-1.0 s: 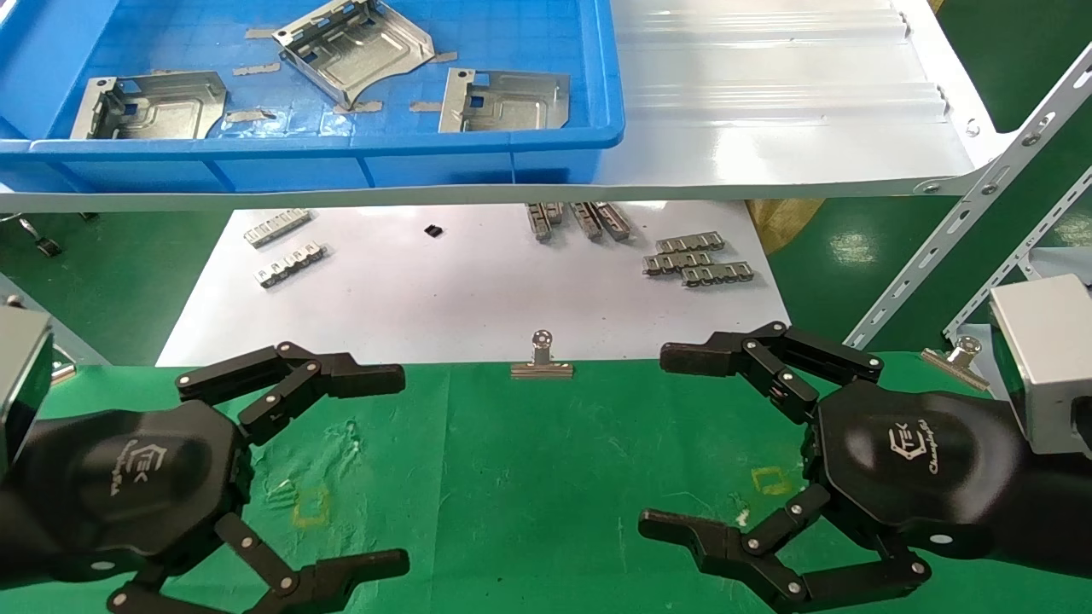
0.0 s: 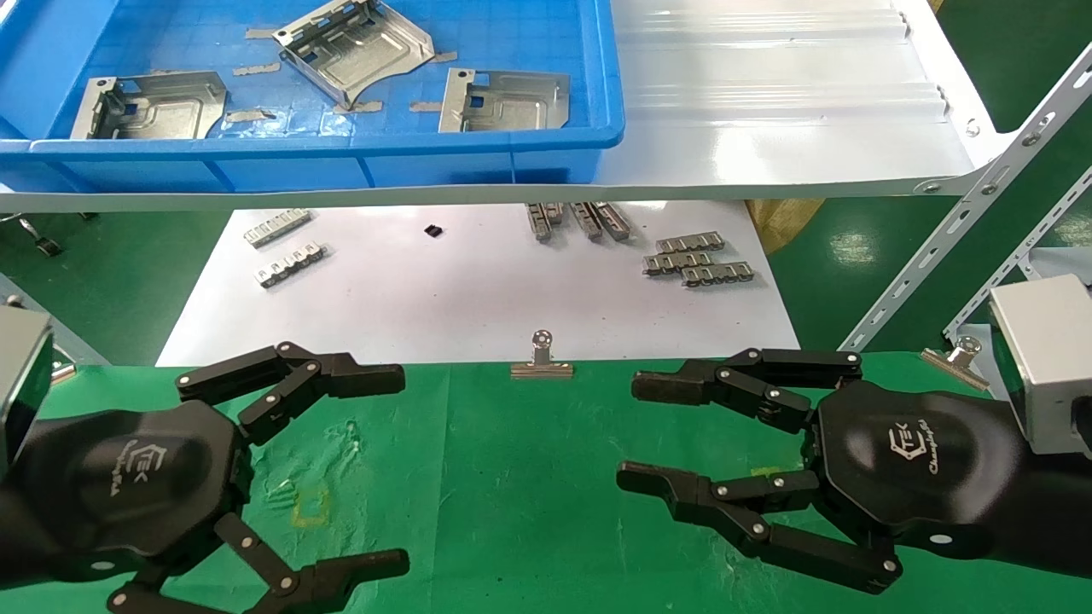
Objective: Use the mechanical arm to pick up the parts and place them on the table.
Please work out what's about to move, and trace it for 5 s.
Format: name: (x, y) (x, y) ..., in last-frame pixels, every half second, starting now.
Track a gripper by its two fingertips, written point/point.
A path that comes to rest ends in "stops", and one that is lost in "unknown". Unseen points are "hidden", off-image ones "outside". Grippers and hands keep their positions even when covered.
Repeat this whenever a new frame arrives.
stamped metal bracket: (355, 48) (355, 48) (355, 48) (355, 48) (362, 49) (357, 48) (366, 15) (379, 79) (351, 321) (316, 468) (308, 497)
robot's left gripper: (403, 539)/(399, 387) (413, 391)/(394, 254) outside (365, 22)/outside (345, 24)/outside (321, 27)/(301, 6) outside (362, 22)/(356, 7) (332, 287)/(330, 271) (299, 418)/(299, 406) (292, 455)/(293, 444)
robot's right gripper: (630, 482)/(637, 383) (623, 445)/(625, 412) (622, 432)/(623, 424) (622, 432)/(623, 424) (622, 432)/(623, 424) (622, 432)/(623, 424) (622, 432)/(623, 424) (622, 438)/(624, 419) (625, 466)/(631, 395) (640, 505)/(649, 367) (650, 522)/(659, 358)

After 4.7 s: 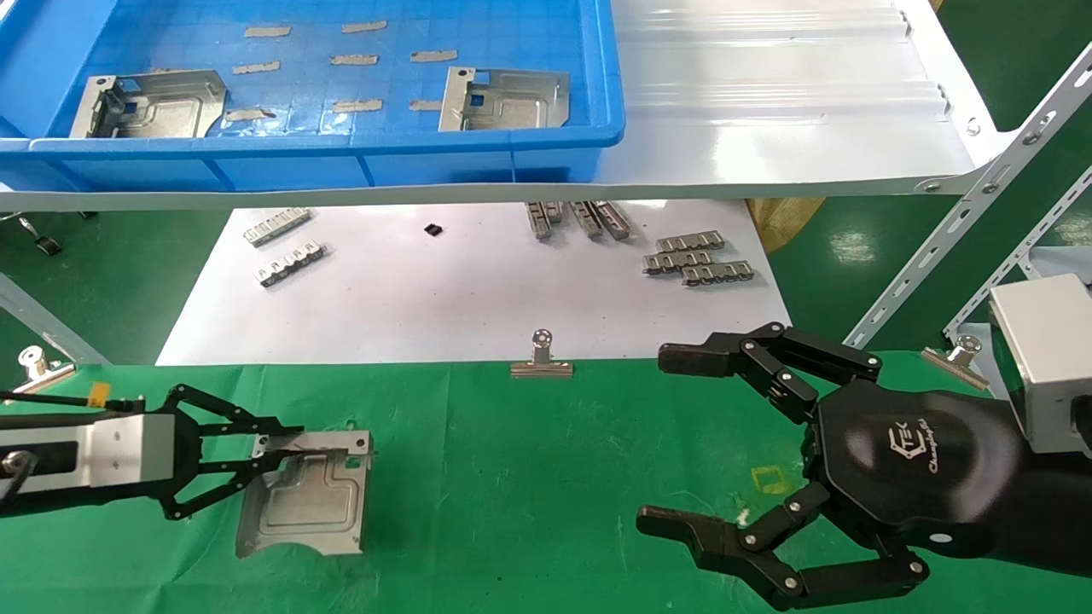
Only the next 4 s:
robot's left gripper: (296, 441)/(296, 429) (295, 460)/(295, 445) (305, 462)/(302, 426) (302, 418)/(285, 360) (317, 430)/(299, 356) (350, 433)/(333, 348) (375, 450)/(361, 349) (394, 496)/(386, 368) (404, 553)/(402, 395)

